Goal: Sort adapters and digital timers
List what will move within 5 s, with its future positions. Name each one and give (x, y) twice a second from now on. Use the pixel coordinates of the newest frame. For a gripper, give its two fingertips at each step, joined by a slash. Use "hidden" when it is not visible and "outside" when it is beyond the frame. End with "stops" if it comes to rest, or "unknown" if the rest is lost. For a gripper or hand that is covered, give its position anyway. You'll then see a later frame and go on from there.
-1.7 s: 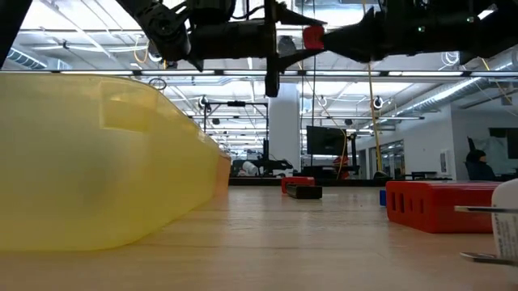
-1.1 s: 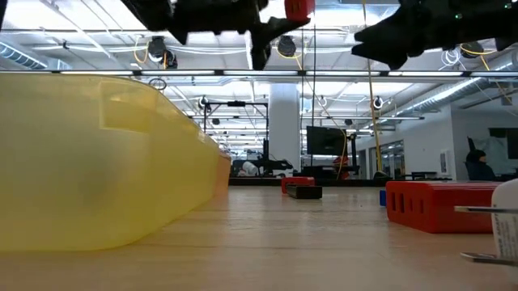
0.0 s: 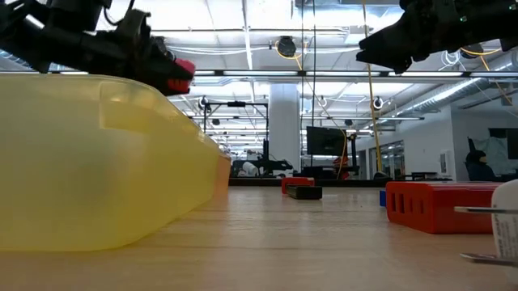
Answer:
small red adapter: (180, 75) (175, 107) hidden hidden hidden hidden hidden hidden hidden hidden hidden
robot's left gripper: (189, 90)/(191, 79) (177, 125)/(180, 118) (171, 137)/(175, 132) (159, 153)/(163, 149) (161, 151)/(161, 151) (161, 151)/(162, 150) (161, 150)/(162, 150) (162, 150)/(162, 150) (164, 143)/(164, 143) stops
robot's right gripper: (362, 43)/(360, 55) (362, 44)/(359, 55) (362, 44)/(359, 55) (362, 44)/(359, 55) (362, 44)/(359, 55) (362, 44)/(359, 55) (362, 44)/(359, 55) (362, 44)/(359, 55) (362, 44)/(359, 55) outside (444, 16)/(403, 38)

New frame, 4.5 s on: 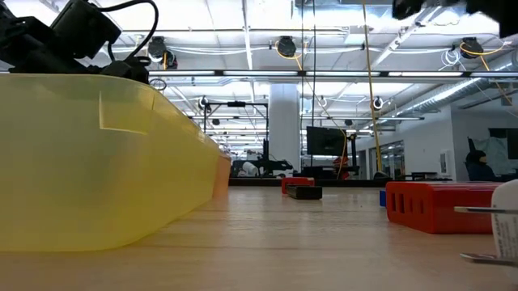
blue digital timer: (405, 199) (405, 199) (405, 199) (403, 199) (402, 200) (386, 123) (348, 54) (339, 53) (339, 48) (332, 44) (320, 44)
robot's left gripper: (164, 144)/(164, 142) (163, 145)/(164, 141) (163, 146)/(165, 140) (162, 148)/(166, 138) (163, 147)/(166, 139) (163, 147)/(166, 139) (163, 147)/(166, 140) (163, 146)/(167, 139) (165, 143)/(170, 137) (180, 119)/(183, 107) (185, 108)/(190, 87)
robot's right gripper: outside (444, 16)/(403, 38) (433, 170)/(404, 169) (447, 197)/(416, 192) (432, 194)/(414, 190) (395, 100)/(381, 105) (356, 58)/(355, 63) (351, 53)/(347, 60) (350, 54)/(347, 61) (345, 43)/(340, 51) (336, 44)/(331, 51)

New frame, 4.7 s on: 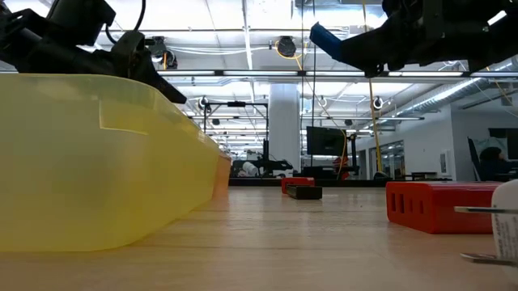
blue digital timer: (329, 43) (314, 45) (297, 50) (285, 61) (285, 61) (286, 67) (286, 67) (285, 65) (285, 62) (284, 60) (268, 18)
robot's left gripper: (180, 120)/(185, 103) (189, 97)/(192, 76) (197, 112)/(204, 87) (249, 78)/(255, 42) (278, 82)/(288, 47) (278, 78)/(287, 44) (277, 79)/(287, 48) (279, 73)/(284, 57) (279, 72)/(283, 59) (280, 58)/(282, 51) (262, 16)/(262, 8)
robot's right gripper: (340, 45)/(336, 53) (330, 43)/(326, 51) (311, 54)/(307, 60) (300, 67)/(299, 68) (301, 68)/(299, 68) (302, 72)/(300, 72) (302, 72)/(301, 72) (303, 73)/(301, 72) (302, 72)/(301, 72) (314, 54)/(312, 61) (348, 16)/(343, 29)

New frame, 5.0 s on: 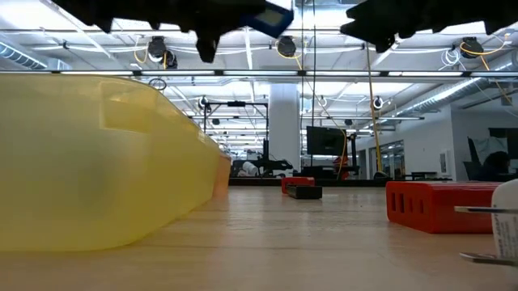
blue digital timer: (268, 18) (181, 23) (95, 28) hidden hidden hidden hidden hidden hidden hidden hidden
small red adapter: (298, 185) (298, 185) (298, 185) (298, 185) (298, 185) (298, 185) (298, 185) (298, 185) (298, 185) (297, 181) (301, 161)
robot's left gripper: (262, 16)/(262, 8) (186, 15)/(181, 7) (100, 27)/(89, 19) (112, 70)/(96, 59) (115, 72)/(99, 60) (115, 71)/(99, 59) (121, 59)/(106, 46) (140, 70)/(131, 61) (141, 71)/(133, 62) stops
robot's right gripper: (348, 16)/(343, 29) (365, 1)/(359, 16) (365, 3)/(359, 17) (365, 3)/(359, 18) (365, 3)/(359, 18) (365, 3)/(359, 18) (358, 27)/(353, 39) (325, 109)/(330, 111) (311, 150)/(317, 151) (299, 175)/(306, 174) (300, 183)/(304, 180)

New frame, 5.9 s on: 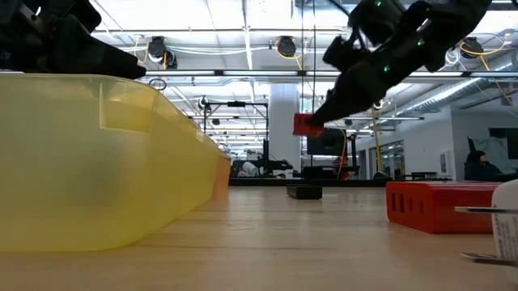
small red adapter: (308, 124) (305, 104) (301, 91) (300, 83) (299, 82) (299, 85) (293, 85) (273, 82) (216, 76) (179, 95) hidden
robot's left gripper: (143, 74)/(135, 65) (158, 86)/(158, 72) (186, 103)/(194, 71) (253, 89)/(263, 61) (292, 98)/(305, 70) (300, 93)/(306, 74) (297, 93)/(302, 80) (272, 93)/(278, 85) (219, 77)/(224, 71) (175, 105)/(179, 101) (161, 130)/(169, 126)
robot's right gripper: (313, 116)/(312, 119) (310, 94)/(308, 97) (306, 86)/(306, 83) (305, 80)/(305, 77) (305, 80)/(305, 76) (305, 80)/(305, 77) (305, 78)/(307, 77) (323, 51)/(326, 59) (337, 49)/(339, 58) (332, 50)/(335, 59) (331, 51)/(334, 59)

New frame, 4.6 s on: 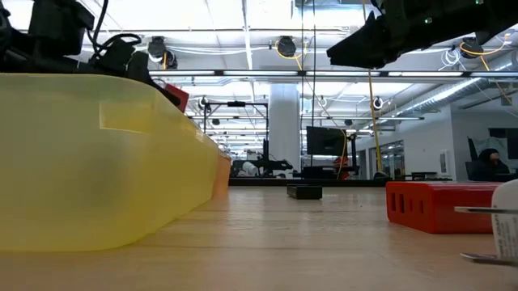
robot's left gripper: (175, 107)/(180, 102) (157, 136)/(166, 132) (158, 148)/(168, 146) (161, 151)/(171, 150) (161, 151)/(171, 149) (160, 151)/(172, 149) (157, 152)/(176, 149) (157, 152)/(176, 149) (163, 154)/(180, 151) (174, 159)/(188, 156) (178, 141)/(191, 136)

